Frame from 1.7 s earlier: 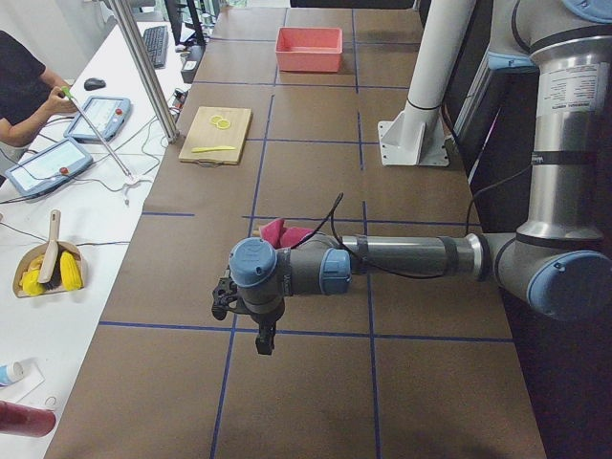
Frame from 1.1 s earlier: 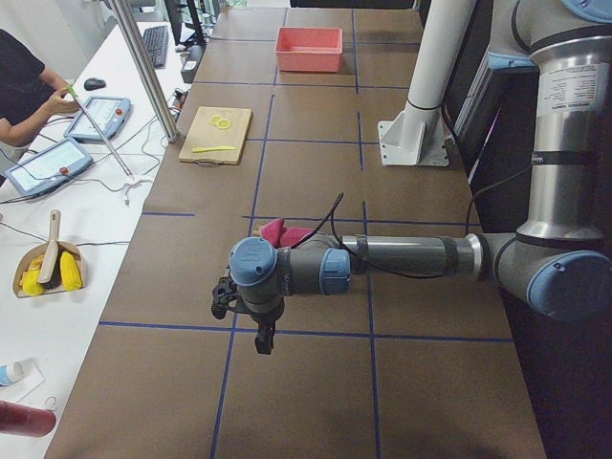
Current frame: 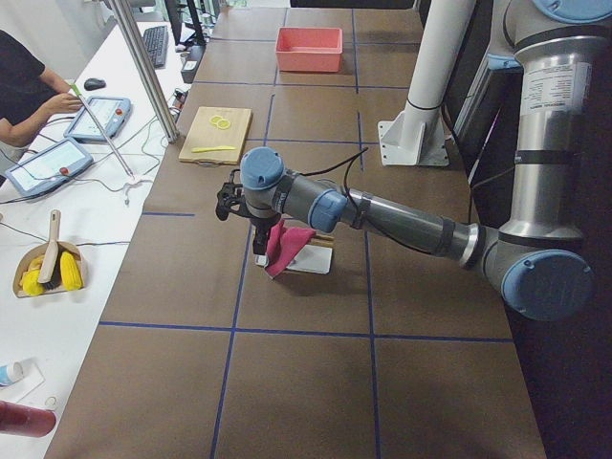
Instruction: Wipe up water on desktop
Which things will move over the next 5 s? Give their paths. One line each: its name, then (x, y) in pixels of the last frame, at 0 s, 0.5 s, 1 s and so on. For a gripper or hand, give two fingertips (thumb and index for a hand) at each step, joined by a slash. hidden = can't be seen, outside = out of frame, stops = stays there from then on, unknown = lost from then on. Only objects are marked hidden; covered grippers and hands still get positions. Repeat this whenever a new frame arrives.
pink cloth: (284, 245) (284, 245) (284, 245) (284, 245) (284, 245) (284, 246) (284, 247) (284, 248) (283, 248) (281, 244) (274, 231)
human hand on the left: (74, 96)/(82, 104) (70, 94)/(78, 103) (66, 92)/(74, 103) (64, 92)/(72, 101) stops
robot's left gripper: (262, 252)/(270, 222) (269, 239)/(275, 211) (272, 242)/(278, 214) (276, 245)/(281, 218) (277, 247)/(282, 220) (275, 248)/(279, 223) (276, 244)/(279, 228) (276, 243)/(278, 229) (275, 242)/(277, 230) (272, 238)/(272, 237) (264, 224)/(264, 223)

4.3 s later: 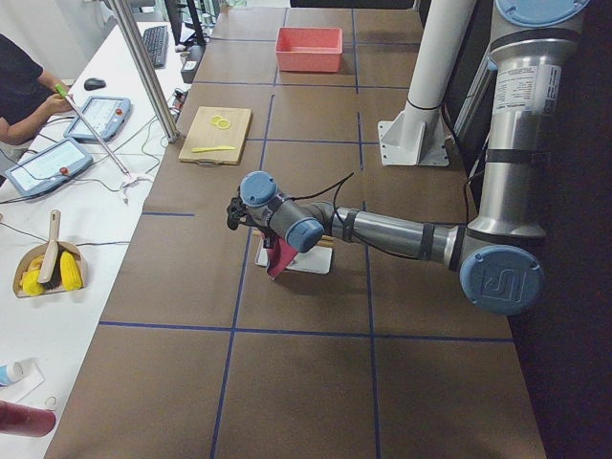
pink cloth: (283, 249) (276, 236) (270, 212) (264, 181) (258, 150) (264, 130) (280, 119) (295, 111) (305, 106) (309, 104) (310, 103)
robot's left gripper: (274, 238)/(274, 236) (267, 234)/(267, 233) (252, 182)/(252, 181) (239, 140)/(239, 139) (242, 128)/(242, 127) (254, 114)/(254, 113) (266, 104)/(266, 103) (284, 98)/(283, 97) (297, 91)/(296, 90) (302, 88)/(301, 87) (304, 88)/(304, 87)
robot's right gripper: outside outside outside (284, 14)/(279, 8) (267, 35)/(262, 30) (282, 68)/(273, 63) (306, 88)/(293, 82) (315, 94)/(301, 87) (317, 96)/(303, 90) stops

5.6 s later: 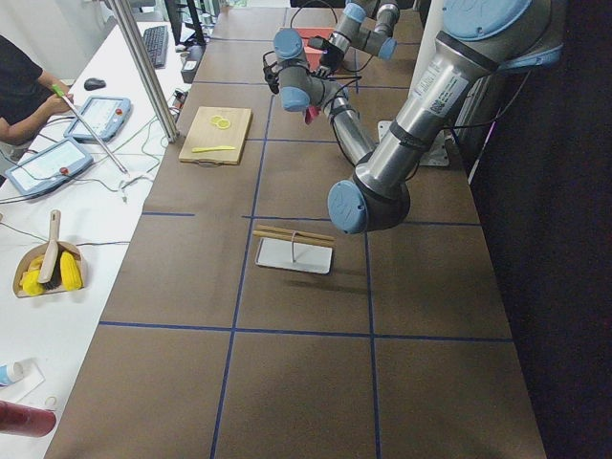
pink cloth: (312, 102) (310, 107) (309, 107) (311, 102) (317, 84) (323, 74) (327, 85) (328, 95) (323, 97) (301, 84) (297, 83)
robot's left gripper: (305, 88)/(304, 87) (307, 93)/(302, 82) (305, 99)/(296, 76) (288, 105)/(277, 82) (256, 124)/(245, 99) (234, 155)/(231, 130) (251, 199)/(254, 177) (261, 220)/(264, 198) (265, 223)/(268, 199) (271, 213)/(274, 189) (277, 209)/(279, 185)
robot's right gripper: (311, 97)/(311, 97) (311, 96)/(311, 96) (312, 94)/(311, 94) (316, 86)/(315, 86) (327, 75)/(327, 74) (323, 63)/(323, 62) (327, 75)/(327, 75) (331, 90)/(331, 90) (320, 96)/(320, 95) (294, 80)/(294, 80) (289, 75)/(289, 75)

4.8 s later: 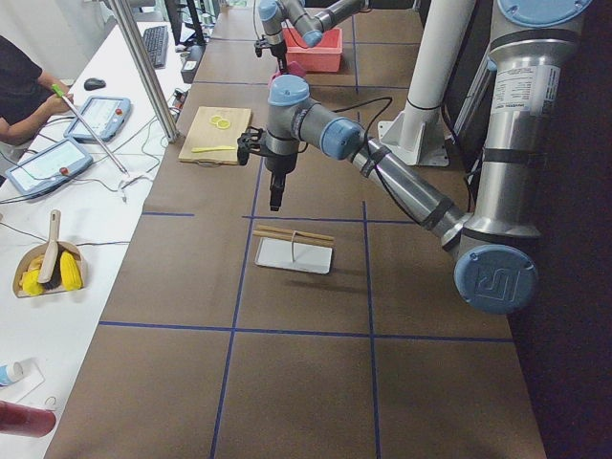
pink cloth: (290, 77) (305, 88) (318, 97) (331, 103) (331, 102) (309, 88) (300, 68) (296, 44) (296, 25) (302, 14) (302, 28)
robot's right gripper: (288, 74)/(287, 74) (297, 83)/(297, 83) (328, 101)/(328, 101) (346, 107)/(346, 106) (328, 101)/(328, 101) (308, 90)/(308, 90) (290, 74)/(290, 73) (291, 38)/(291, 38) (306, 7)/(306, 7) (308, 0)/(307, 0) (305, 2)/outside

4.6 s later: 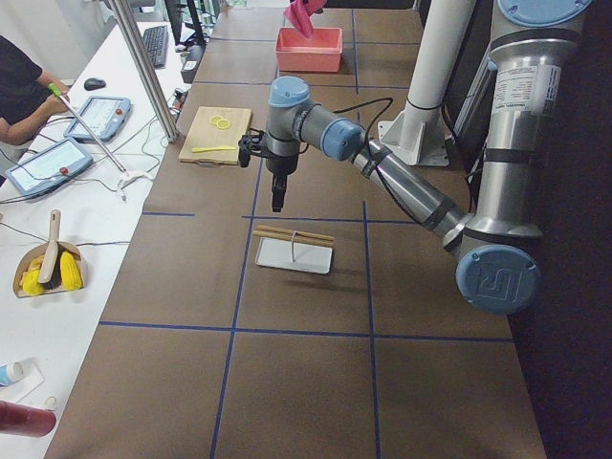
pink cloth: (303, 11) (302, 33) (301, 48) stops
robot's left gripper: (277, 211)/(279, 187) (277, 211)/(279, 188) (277, 215)/(280, 191) (277, 246)/(282, 219) (273, 310)/(280, 277) (278, 335)/(282, 300) (279, 341)/(283, 305) stops
robot's right gripper: (307, 1)/(307, 0) (305, 2)/outside (307, 4)/outside outside outside outside outside outside outside stops

